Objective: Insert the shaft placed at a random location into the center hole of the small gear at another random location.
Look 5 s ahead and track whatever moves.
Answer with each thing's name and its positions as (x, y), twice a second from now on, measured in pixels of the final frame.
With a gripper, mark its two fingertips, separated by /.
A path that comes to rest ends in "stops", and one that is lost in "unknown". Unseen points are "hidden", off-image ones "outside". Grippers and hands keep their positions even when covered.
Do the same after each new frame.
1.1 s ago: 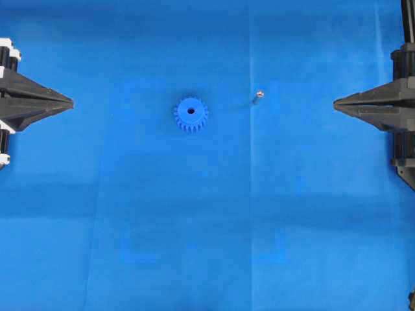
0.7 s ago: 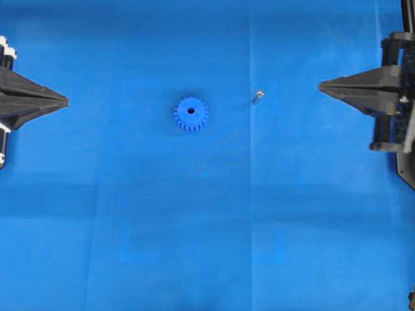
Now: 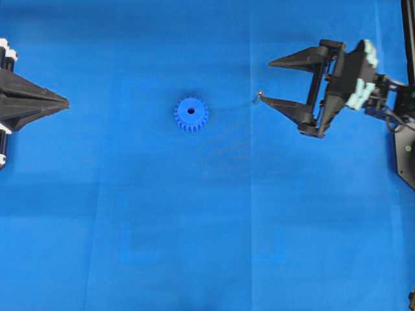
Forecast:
small metal shaft: (259, 97) (259, 97) (259, 97) (259, 95) (263, 90) (249, 88) (227, 92) (205, 96) (187, 100) stops
right gripper: (269, 64)/(260, 98) (259, 74)/(249, 103) (254, 85)/(250, 99) (253, 88)/(251, 96) (256, 82)/(254, 90) (243, 80)/(241, 89) (220, 85)/(219, 93) (198, 89)/(196, 97) (179, 93)/(177, 101) (177, 93)/(176, 101) (176, 96)/(175, 104)

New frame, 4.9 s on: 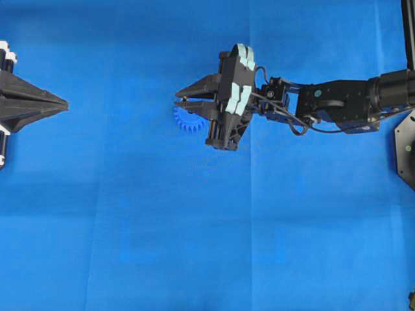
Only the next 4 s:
small metal shaft: (185, 102) (187, 107) (186, 109) (186, 104) (186, 106) (187, 108) (187, 111) stops
right gripper: (176, 95)/(174, 103) (178, 100)/(176, 109) (177, 102)/(175, 111) (176, 97)/(176, 106) (177, 100)/(177, 108) (179, 102)/(177, 110) (180, 104)/(178, 112) (182, 98)/(179, 116) (184, 94)/(180, 119)

